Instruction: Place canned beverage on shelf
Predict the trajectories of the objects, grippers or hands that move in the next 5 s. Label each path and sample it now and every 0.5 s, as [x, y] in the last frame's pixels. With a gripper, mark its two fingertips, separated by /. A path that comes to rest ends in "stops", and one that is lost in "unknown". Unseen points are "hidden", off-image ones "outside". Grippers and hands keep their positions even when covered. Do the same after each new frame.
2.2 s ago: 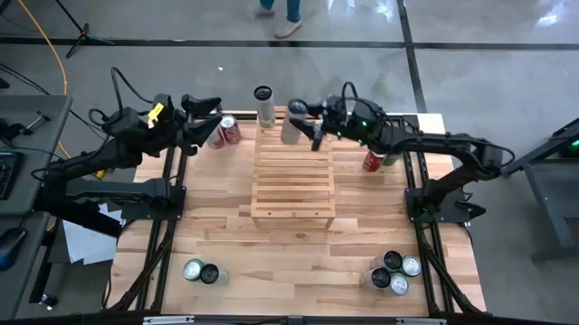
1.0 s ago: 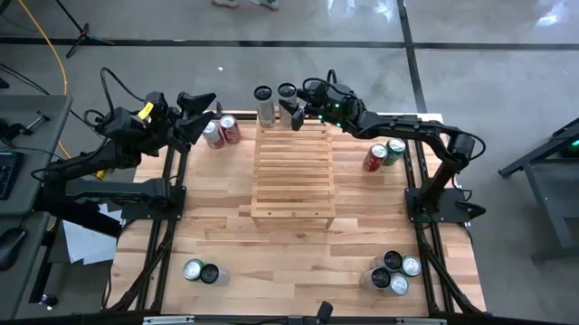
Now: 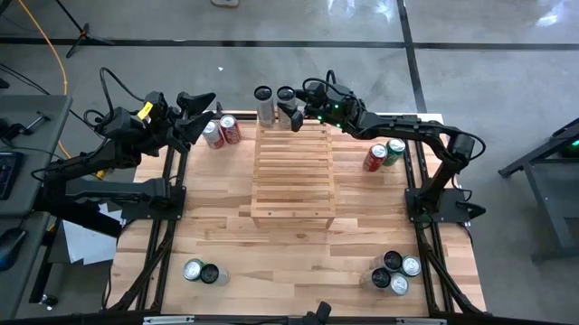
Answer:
robot's left gripper: [216, 95]/[214, 111] [216, 95]/[214, 111] [216, 95]/[214, 111] [216, 95]/[214, 112] [216, 95]/[214, 112] [216, 96]/[215, 113] [217, 96]/[215, 113] [217, 96]/[215, 113] [222, 101]/[222, 118] [226, 109]/[229, 125] [230, 121]/[234, 137]
robot's right gripper: [279, 103]/[288, 91] [279, 102]/[288, 91] [279, 103]/[288, 91] [277, 105]/[290, 90] [283, 106]/[295, 89] [311, 111]/[322, 94] [344, 112]/[352, 96] [346, 114]/[352, 101] [345, 133]/[349, 124] [374, 212]/[391, 207] [374, 233]/[394, 228]

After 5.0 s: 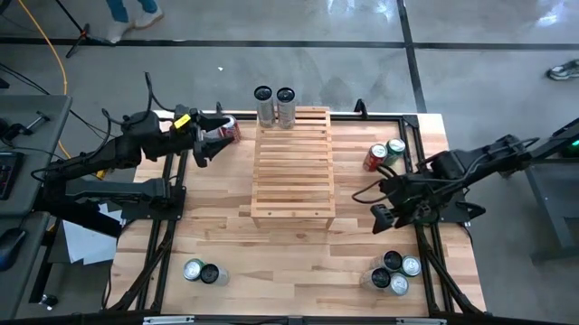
tall silver can with black lid: [214, 274] [214, 274] [214, 274] [214, 274] hidden hidden hidden hidden [267, 175] [271, 159] [276, 137]
robot's left gripper: [230, 121]/[234, 137] [224, 165]/[225, 178] [208, 206]/[215, 217] [204, 243]/[217, 262] [201, 261]/[214, 283] [204, 264]/[216, 286] [207, 265]/[216, 283] [219, 257]/[220, 274] [240, 172]/[243, 189] [257, 143]/[260, 160] [255, 125]/[262, 139]
robot's right gripper: [374, 233]/[394, 228] [369, 228]/[388, 224] [365, 223]/[385, 220] [366, 222]/[382, 211] [366, 221]/[381, 210] [366, 221]/[381, 210] [366, 221]/[381, 210] [356, 226]/[364, 212] [333, 200]/[327, 177] [294, 172]/[302, 145] [275, 150]/[285, 123]

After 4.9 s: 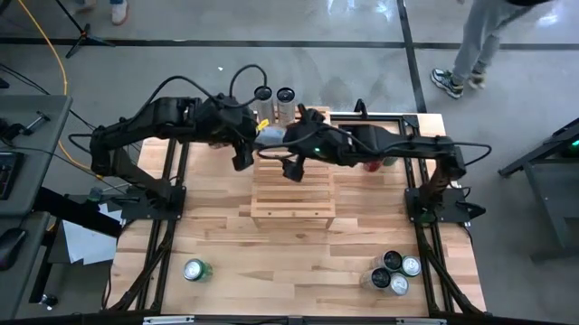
tall silver can with black lid: [276, 138] [276, 130] [283, 125] [297, 125] [311, 125] [333, 129] [340, 130] [326, 120] [311, 111] [306, 112] [302, 115]
robot's left gripper: [256, 126]/[262, 142] [261, 123]/[271, 132] [263, 124]/[273, 132] [262, 126]/[272, 134] [246, 110]/[261, 127] [259, 127]/[266, 145] [255, 122]/[254, 140] [252, 116]/[249, 133] stops
robot's right gripper: [276, 155]/[286, 128] [276, 145]/[284, 117] [276, 143]/[282, 120] [275, 138]/[279, 122] [303, 147]/[307, 131] [338, 132]/[344, 121] [337, 139]/[337, 128] [317, 118]/[323, 109] [301, 114]/[308, 104] [297, 117]/[304, 106] [298, 126]/[303, 114]

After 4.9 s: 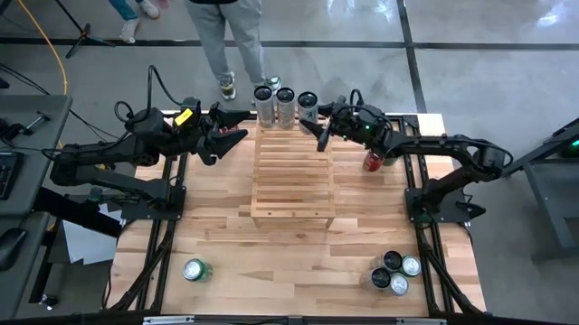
tall silver can with black lid: [308, 113] [277, 125] [265, 127] [266, 126] [265, 127] [267, 124] [267, 124] [267, 124] [267, 126] [266, 129] [265, 131]
robot's right gripper: [301, 120]/[306, 109] [271, 139]/[277, 126] [260, 129]/[269, 119] [259, 131]/[269, 121] [260, 130]/[270, 119] [260, 130]/[270, 119] [260, 130]/[270, 119] [259, 130]/[270, 120] [258, 134]/[272, 119] [258, 140]/[271, 123] [259, 138]/[272, 121]

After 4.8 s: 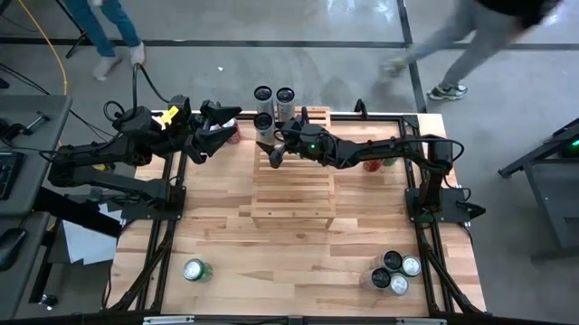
robot's right gripper: [258, 141]/[271, 124] [261, 134]/[275, 118] [261, 135]/[276, 117] [264, 130]/[280, 114] [263, 130]/[279, 114] [265, 133]/[280, 115] [266, 144]/[280, 124] [281, 141]/[296, 122] [280, 146]/[293, 129] [281, 143]/[281, 143] [277, 143]/[277, 143]

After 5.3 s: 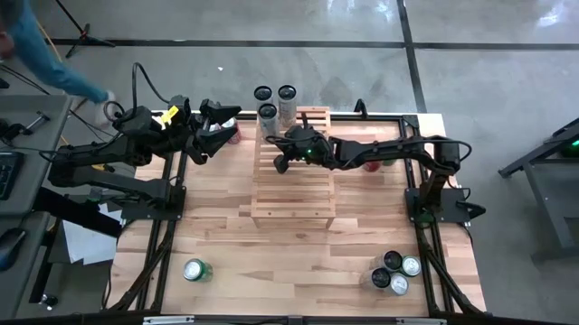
robot's left gripper: [241, 108]/[238, 127] [241, 108]/[238, 127] [241, 108]/[238, 127] [244, 123]/[244, 144] [255, 145]/[255, 157] [255, 147]/[257, 163] [255, 151]/[257, 162] [258, 165]/[254, 179] stops
robot's right gripper: [275, 141]/[275, 141] [274, 136]/[274, 136] [274, 140]/[274, 140] [308, 138]/[308, 138] [337, 147]/[337, 147] [338, 150]/[338, 150] [335, 168]/[335, 168] [338, 244]/[337, 233] [372, 309]/[388, 304] [381, 295]/[402, 288] [372, 288]/[394, 282]

